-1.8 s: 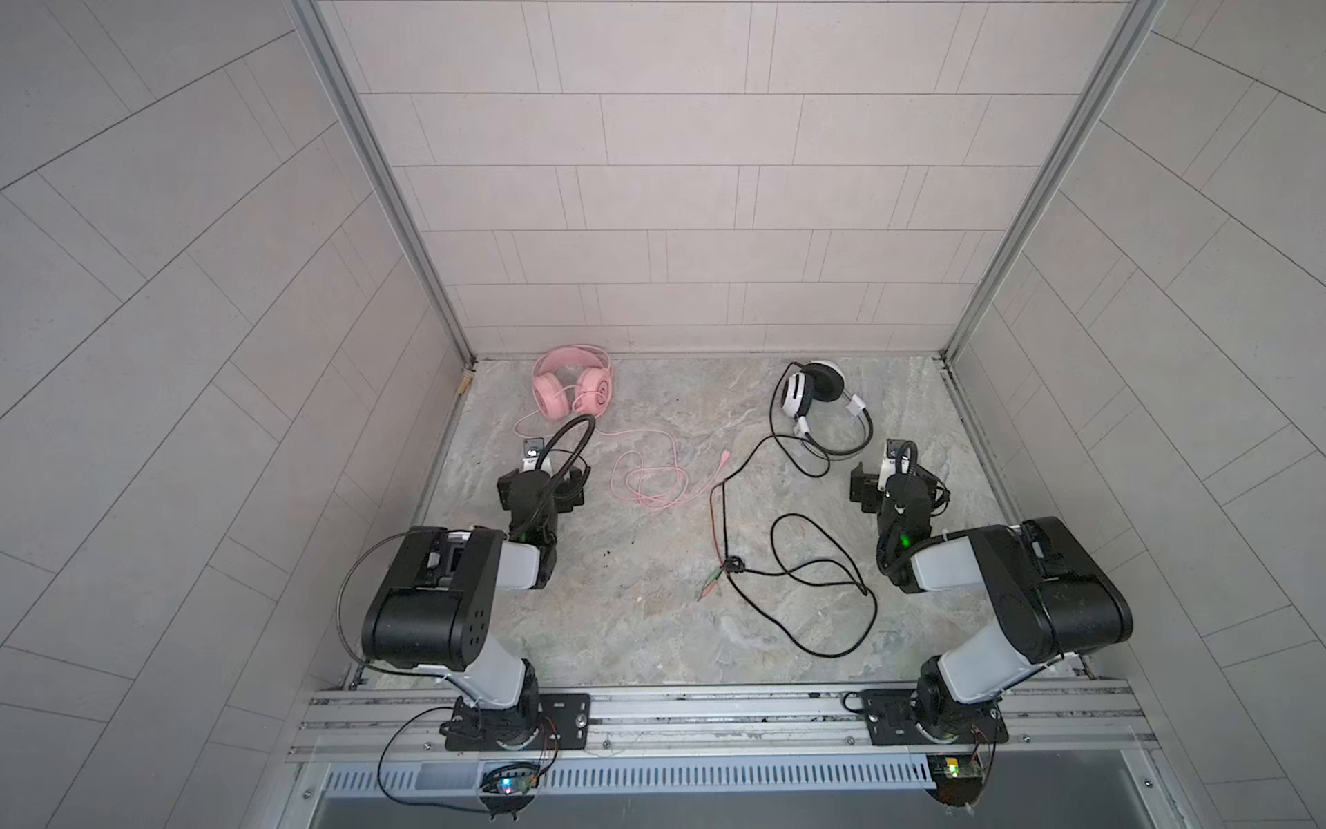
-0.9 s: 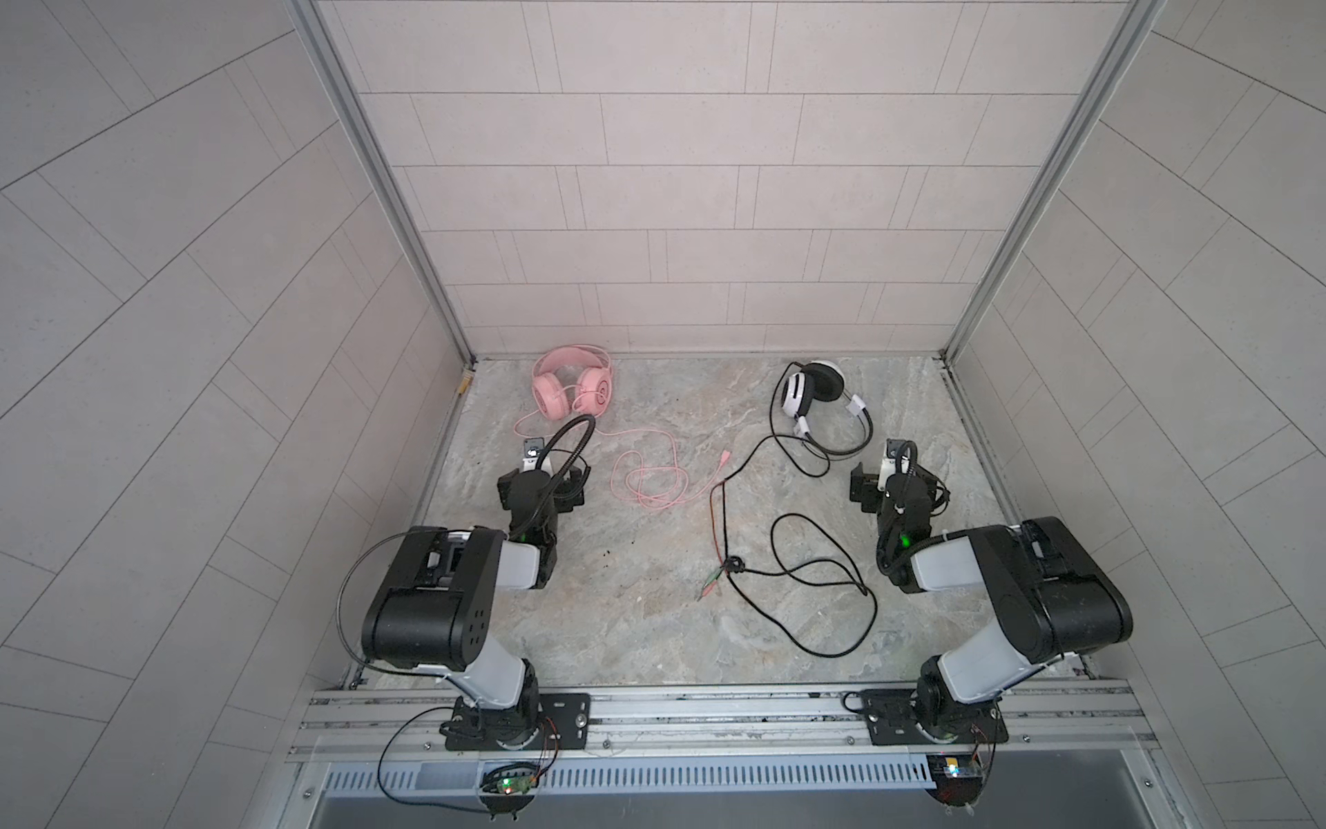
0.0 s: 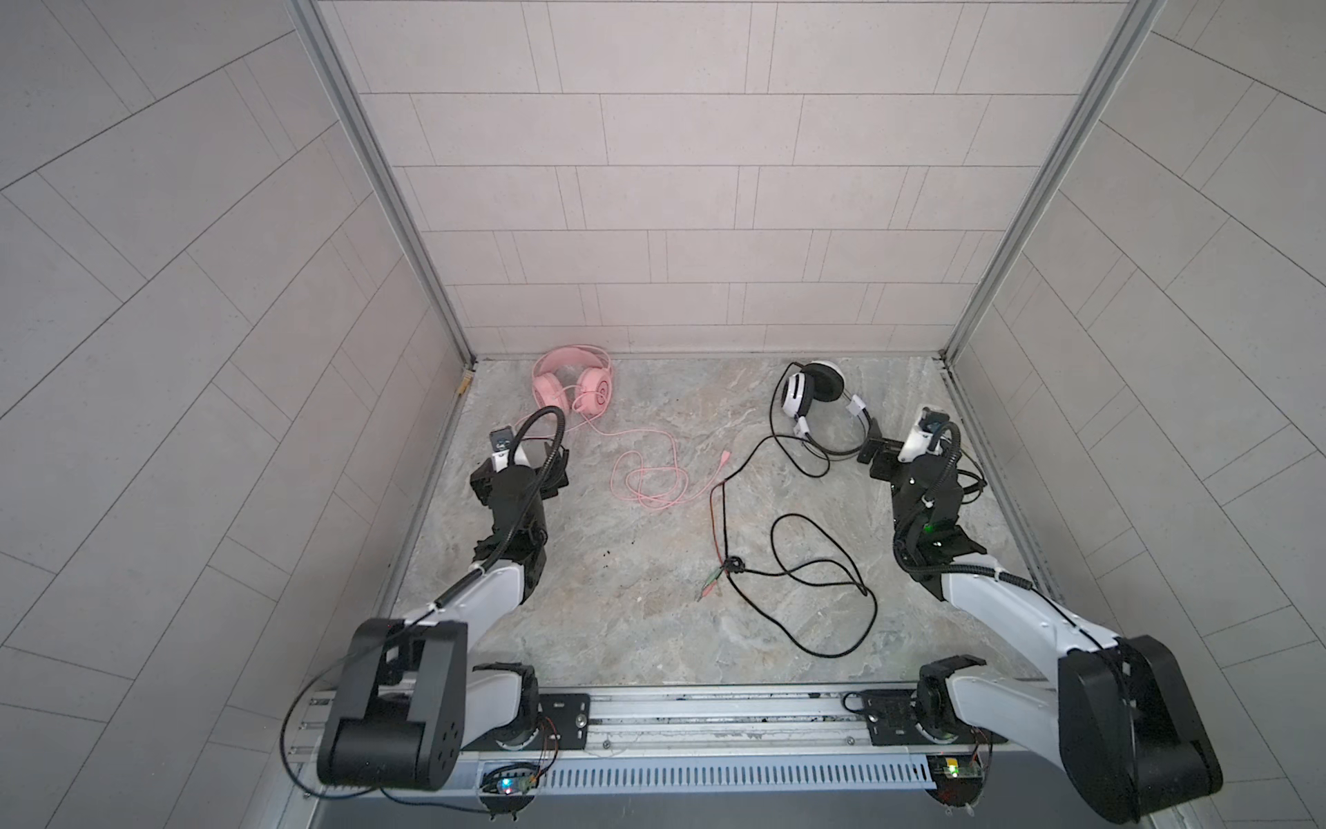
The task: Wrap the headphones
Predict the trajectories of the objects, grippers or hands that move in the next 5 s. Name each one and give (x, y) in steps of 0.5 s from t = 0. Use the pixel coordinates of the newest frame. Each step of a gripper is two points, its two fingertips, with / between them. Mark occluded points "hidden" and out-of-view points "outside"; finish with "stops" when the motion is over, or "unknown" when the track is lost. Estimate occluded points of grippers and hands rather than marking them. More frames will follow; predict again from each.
pink wired headphones: (574, 388) (574, 388) (574, 388) (575, 388) (587, 408) (608, 461) (621, 506) stops
left gripper: (477, 475)/(566, 456) (509, 405)/(554, 419) (534, 346)/(556, 373) (546, 343)/(561, 368) (552, 385)/(563, 412) (569, 441)/(580, 470) (592, 450)/(599, 480) (585, 427)/(606, 448) (572, 468)/(617, 473) (580, 475)/(597, 477) (580, 475)/(590, 475)
right gripper: (864, 414)/(926, 408) (783, 463)/(812, 482) (747, 481)/(758, 512) (750, 478)/(759, 509) (752, 480)/(760, 511) (750, 482)/(759, 513) (745, 485)/(755, 514) (743, 486)/(753, 514) (740, 487)/(752, 516) (738, 487)/(750, 516) (721, 489)/(740, 516)

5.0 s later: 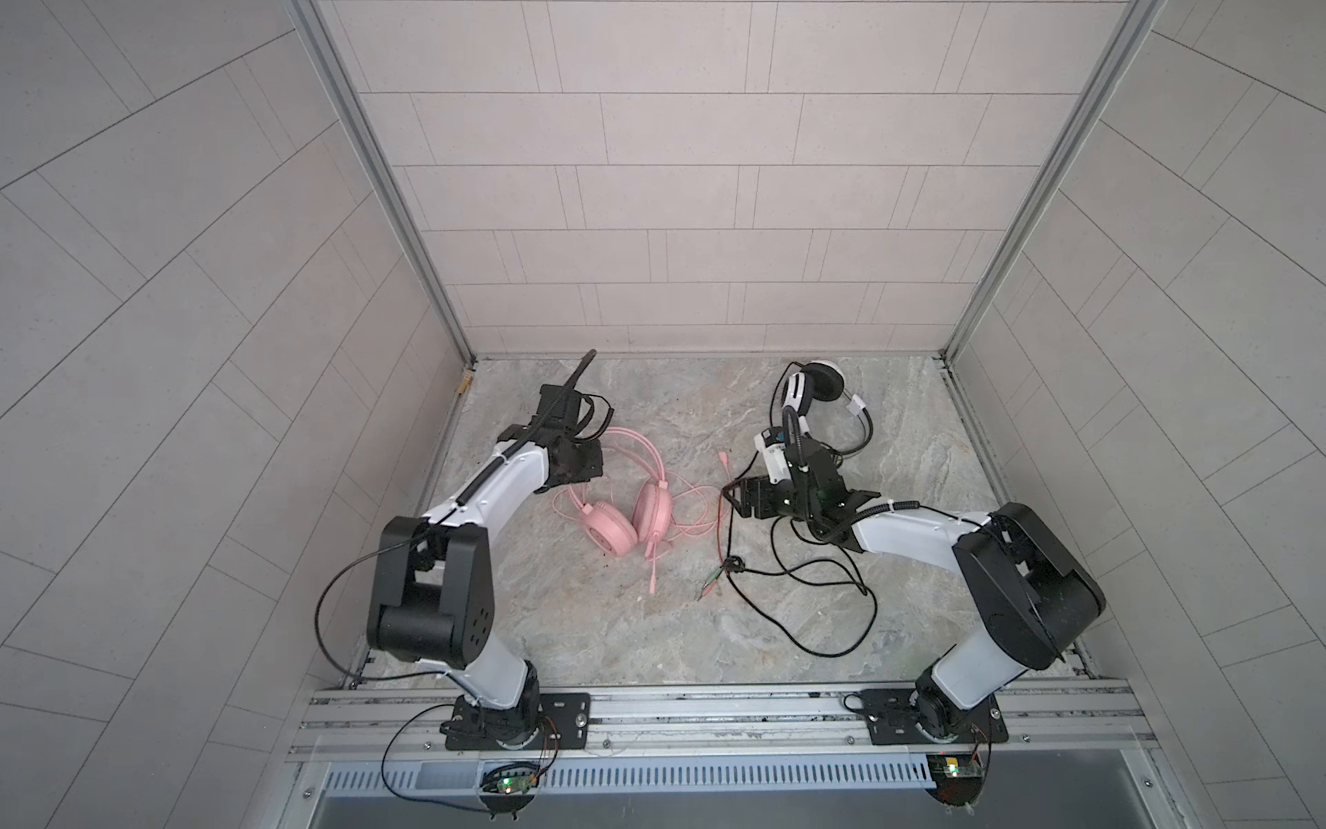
pink wired headphones: (624, 499) (622, 495) (624, 495) (633, 498) (656, 513) (666, 521) (668, 522) (666, 521) (652, 506) (618, 474) (594, 436)
left gripper: (580, 475)/(590, 475) (577, 478)/(587, 475) (581, 484)/(590, 479) (591, 487)/(599, 480) (611, 487)/(619, 478) (630, 502)/(637, 495) (633, 513)/(642, 508) (618, 513)/(629, 511) (593, 502)/(603, 498) (549, 478)/(559, 470) (515, 453)/(524, 444)
right gripper: (721, 489)/(740, 516) (636, 485)/(667, 514) (638, 472)/(667, 500) (647, 463)/(673, 492) (666, 471)/(690, 503) (673, 476)/(694, 508) (675, 476)/(696, 507) (673, 474)/(696, 505) (687, 446)/(713, 479) (706, 428)/(735, 458) (698, 450)/(731, 476)

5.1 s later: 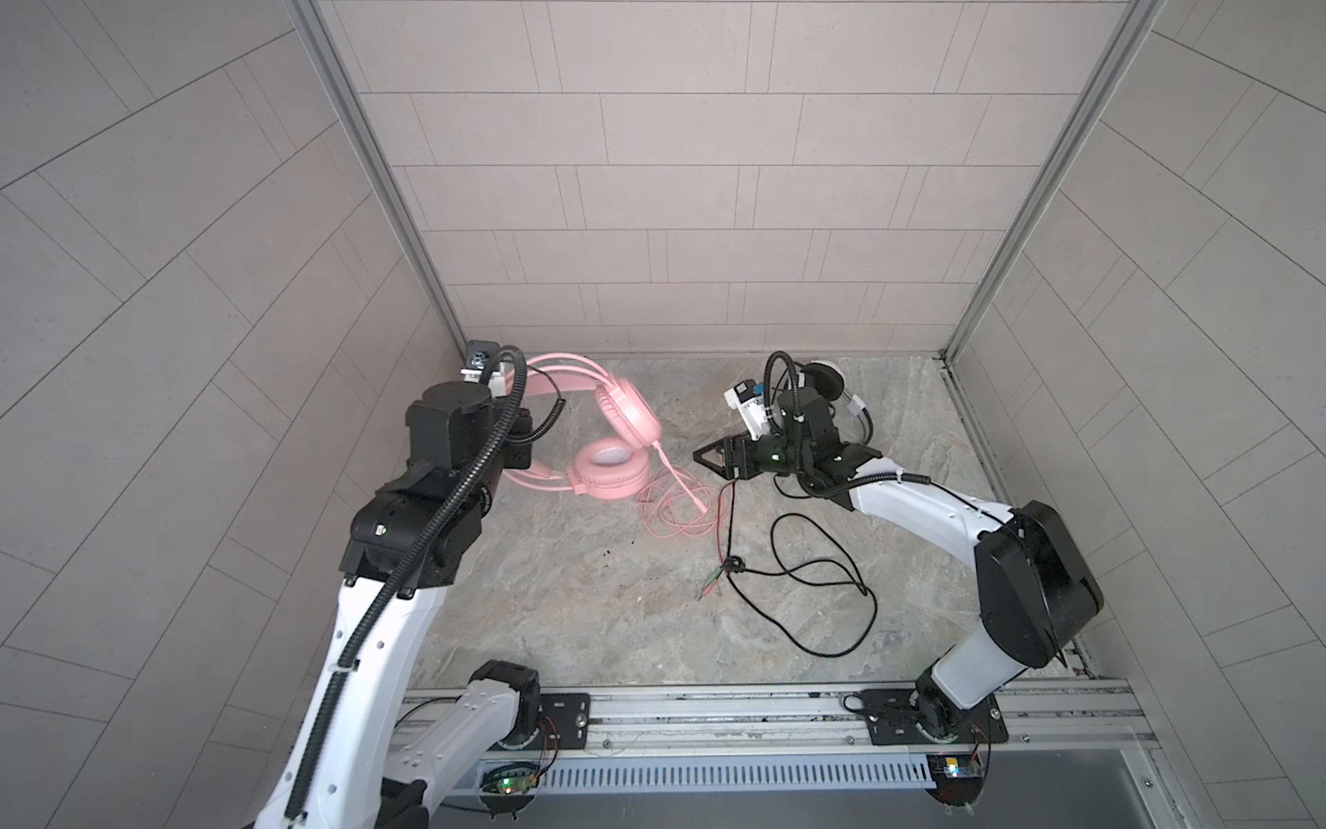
pink wired headphones: (590, 429) (572, 374) (553, 320) (532, 277) (528, 269) (506, 257) (479, 242) (473, 226) (468, 209) (477, 218) (486, 230)
left gripper: (510, 450)/(518, 439) (503, 400)/(511, 390) (496, 350)/(505, 341) (485, 310)/(494, 302) (484, 304)/(493, 296) (459, 302)/(466, 294) (427, 298)/(433, 290) (428, 287)/(433, 278) (429, 276)/(433, 265) (438, 280)/(442, 269) (446, 289)/(451, 279)
right gripper: (694, 454)/(727, 479) (690, 468)/(723, 490) (687, 482)/(720, 501) (684, 473)/(714, 494) (695, 480)/(716, 496) (720, 488)/(736, 503) (748, 493)/(760, 510) (716, 490)/(737, 507) (684, 487)/(713, 504) (667, 475)/(695, 492) (661, 470)/(687, 486)

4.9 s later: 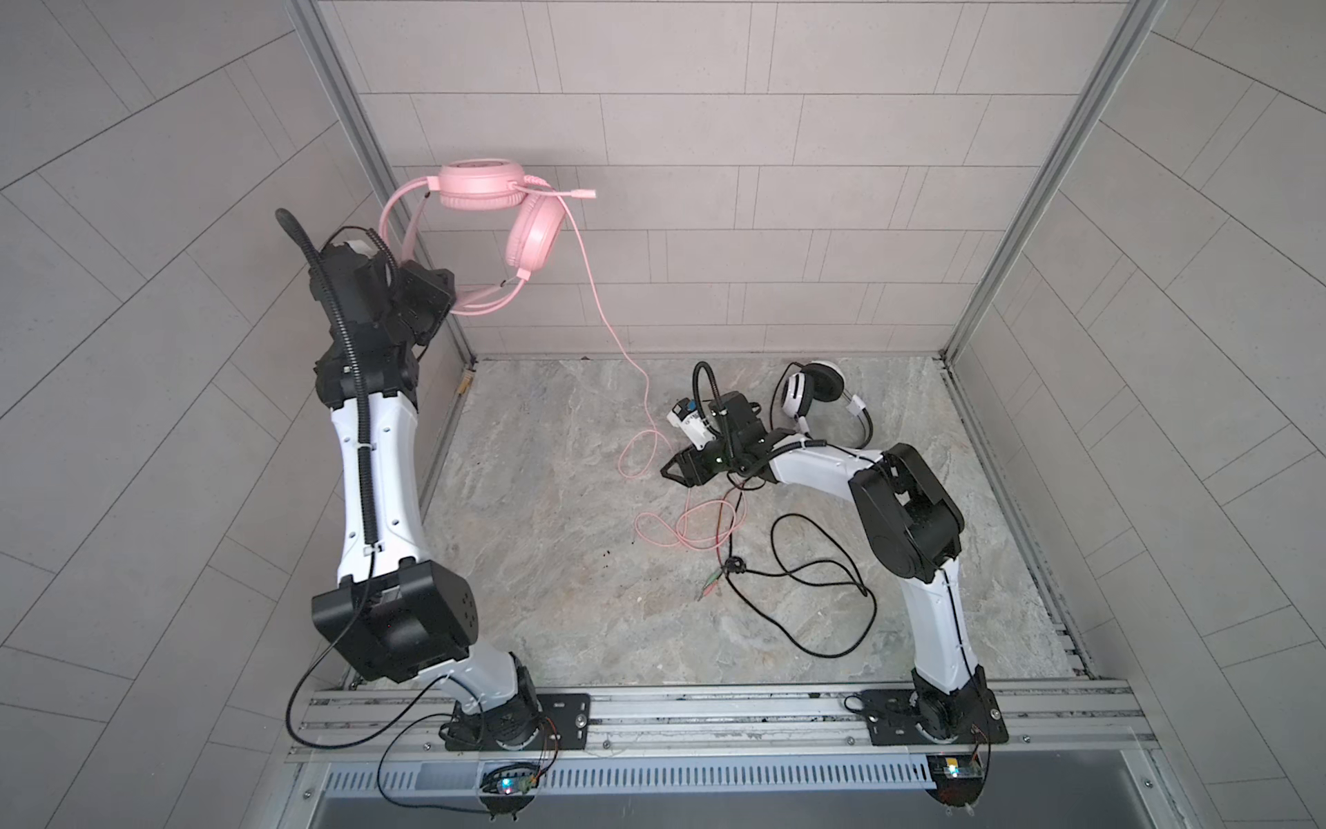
pink wired headphones: (485, 228) (489, 237) (493, 245) (493, 257) (556, 299) (638, 390) (631, 414) (597, 401) (602, 398) (625, 403) (648, 413)
left gripper: (445, 288)/(450, 278) (450, 294)/(454, 285) (455, 300)/(459, 291) (456, 317)/(461, 309) (507, 349)/(513, 341) (576, 404)/(583, 396) (564, 423)/(572, 414) (530, 415)/(538, 407) (534, 413)/(542, 404) (557, 408)/(564, 399) (584, 407)/(590, 398)
right gripper: (661, 470)/(688, 487) (662, 469)/(685, 483) (663, 467)/(682, 479) (674, 485)/(689, 495) (681, 491)/(690, 498) (698, 444)/(705, 450) (718, 426)/(724, 432) (736, 442)/(742, 448) (763, 424)/(769, 430) (723, 397)/(729, 403) (697, 376)/(704, 382)

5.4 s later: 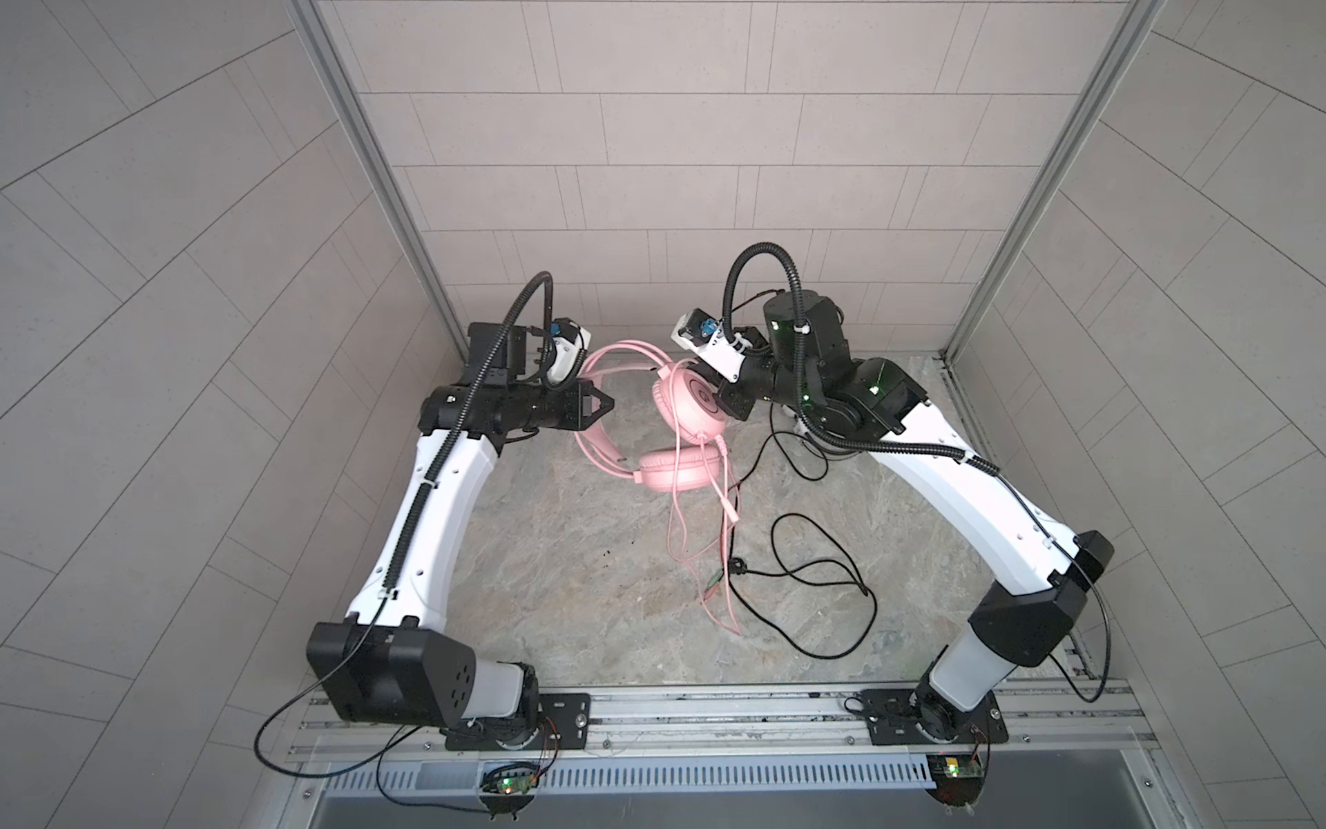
pink wired headphones: (665, 423) (682, 436) (687, 444) (679, 444) (674, 434) (669, 421) (664, 409) (649, 383) (630, 353) (617, 343) (612, 360)
left gripper: (609, 408)/(613, 400) (625, 413)/(629, 405) (629, 418)/(633, 409) (622, 417)/(626, 409) (622, 408)/(625, 399) (622, 397)/(624, 387) (622, 386)/(624, 375) (601, 376)/(604, 365) (575, 366)/(580, 356) (557, 369)/(563, 359) (550, 390)/(557, 380)
right gripper: (690, 365)/(696, 371) (702, 353)/(708, 359) (732, 339)/(737, 346) (775, 332)/(781, 338) (787, 340)/(793, 347) (795, 351)/(800, 359) (802, 363)/(807, 371) (773, 388)/(778, 395) (734, 416)/(740, 423) (710, 432)/(717, 438) (709, 430)/(716, 436)

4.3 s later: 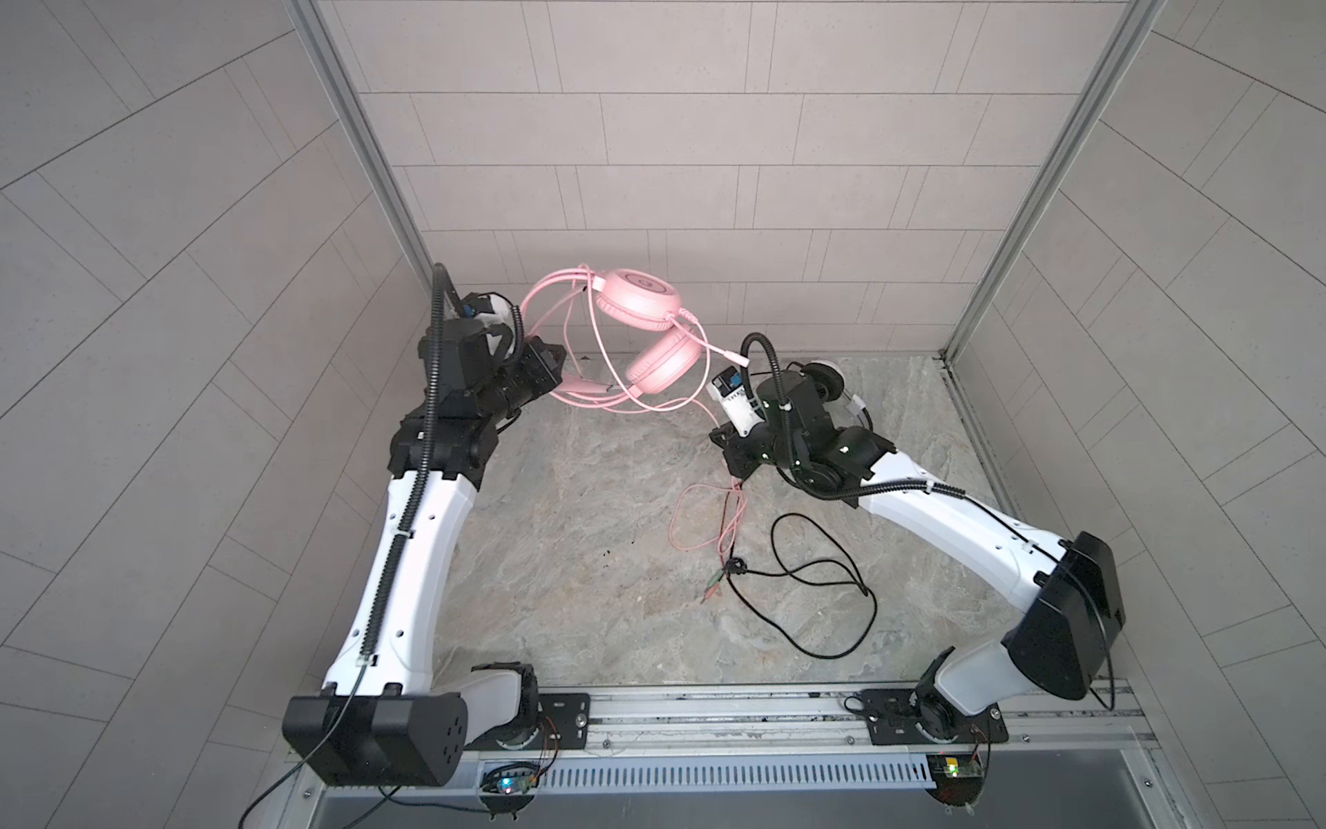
pink wired headphones: (620, 336) (614, 353) (609, 370) (627, 397) (635, 420) (632, 436) (659, 461) (680, 454) (686, 419) (676, 381) (651, 331)
left gripper: (559, 361)/(566, 350) (553, 381)/(560, 372) (546, 402)/(554, 393) (564, 420)/(573, 412) (569, 430)/(577, 422) (562, 437)/(571, 428) (594, 441)/(601, 433) (629, 424)/(632, 416) (644, 393)/(644, 384) (638, 365)/(638, 354) (613, 330)/(613, 320)
right gripper: (711, 433)/(717, 439) (710, 431)/(716, 437) (709, 428)/(715, 434) (696, 415)/(702, 422) (715, 404)/(721, 411) (747, 394)/(753, 400) (731, 379)/(737, 385) (721, 382)/(726, 389) (731, 403)/(736, 411) (718, 424)/(721, 432) (685, 442)/(687, 450)

